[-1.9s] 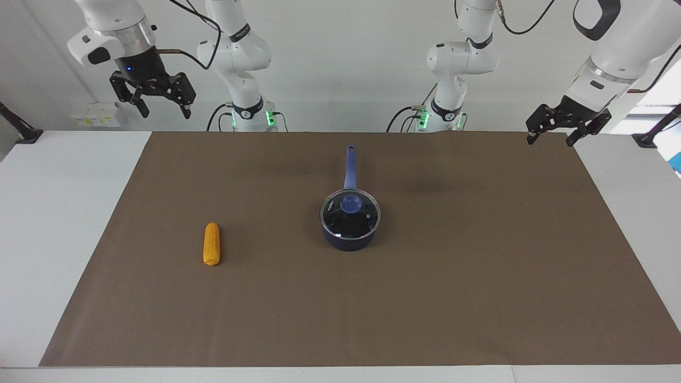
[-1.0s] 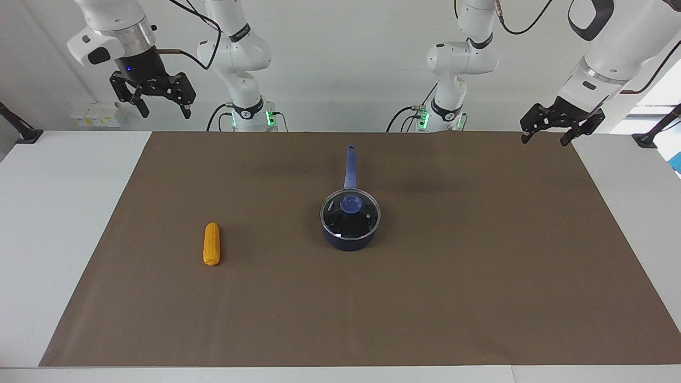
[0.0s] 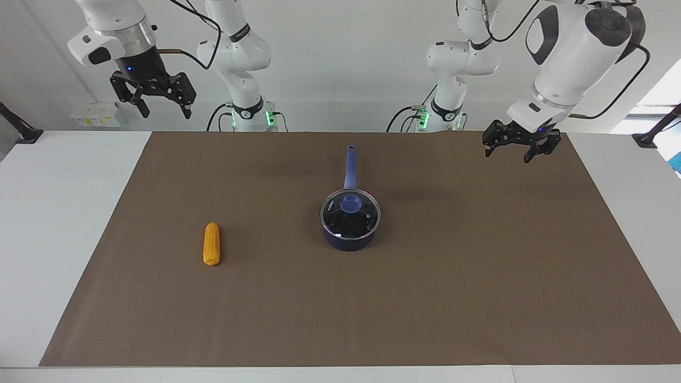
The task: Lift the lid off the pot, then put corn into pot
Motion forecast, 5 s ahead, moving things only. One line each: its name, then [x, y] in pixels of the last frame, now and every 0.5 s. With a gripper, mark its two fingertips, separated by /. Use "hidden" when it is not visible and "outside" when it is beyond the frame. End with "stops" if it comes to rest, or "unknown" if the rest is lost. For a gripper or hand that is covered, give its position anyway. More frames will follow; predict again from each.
yellow corn cob: [212, 244] [212, 244] [212, 244] [212, 244] [212, 244] [212, 244] [211, 244] [209, 245] [208, 246] [209, 238] [240, 216]
glass lid with blue knob: [350, 213] [350, 213] [350, 213] [350, 213] [350, 213] [350, 213] [351, 212] [361, 206] [397, 207] [448, 216] [479, 212]
robot's left gripper: [489, 155]/[525, 160] [449, 176]/[482, 183] [401, 181]/[433, 189] [354, 186]/[385, 191] [343, 203]/[374, 207] [335, 206]/[366, 209] [339, 207]/[360, 209] [347, 198]/[369, 200] [388, 196]/[412, 196] [441, 211]/[465, 210] [472, 208]/[494, 208]
robot's right gripper: [148, 114]/[187, 116] [154, 121]/[194, 122] [164, 164]/[204, 164] [180, 202]/[216, 201] [194, 247]/[228, 242] [199, 260]/[230, 253] [185, 256]/[216, 247] [192, 257]/[222, 247] [203, 256]/[215, 252] [200, 253]/[213, 250] [232, 216]/[245, 214]

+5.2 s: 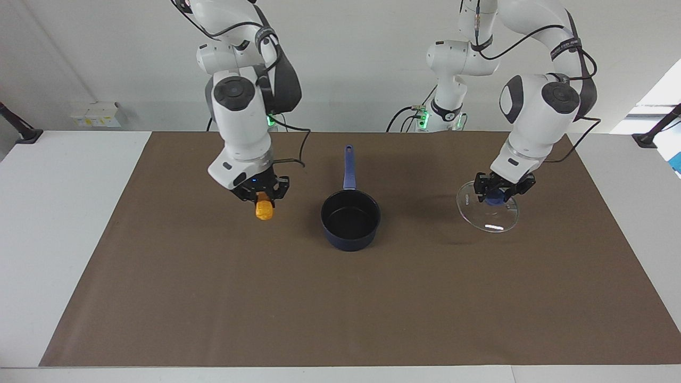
yellow corn cob: [263, 203] [319, 191] [347, 202] [347, 210] [351, 213] [351, 216] [353, 220] stops
glass lid with blue knob: [487, 206] [510, 194] [501, 200] stops
robot's left gripper: [483, 200]/[504, 200] [506, 187]/[525, 189] [499, 188]/[527, 190] [508, 187]/[538, 189] [502, 185]/[534, 187] [502, 174]/[536, 175] [507, 155]/[543, 156] [515, 136]/[553, 140] stops
robot's right gripper: [260, 206]/[273, 205] [311, 195]/[323, 194] [339, 206]/[352, 205] [340, 215]/[352, 214] [345, 218]/[357, 217] [346, 220]/[358, 220] [348, 226]/[360, 225] [340, 225]/[366, 223] [327, 221]/[359, 219] [277, 199]/[312, 199] [213, 171]/[251, 173]

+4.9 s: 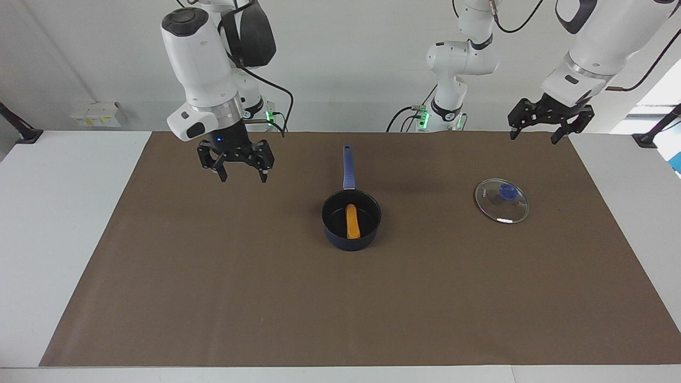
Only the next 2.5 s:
robot's right gripper: [225, 179]/[262, 180] [196, 158]/[235, 161] [175, 136]/[214, 140] [160, 120]/[201, 121] [163, 121]/[203, 121] [154, 121]/[194, 121]

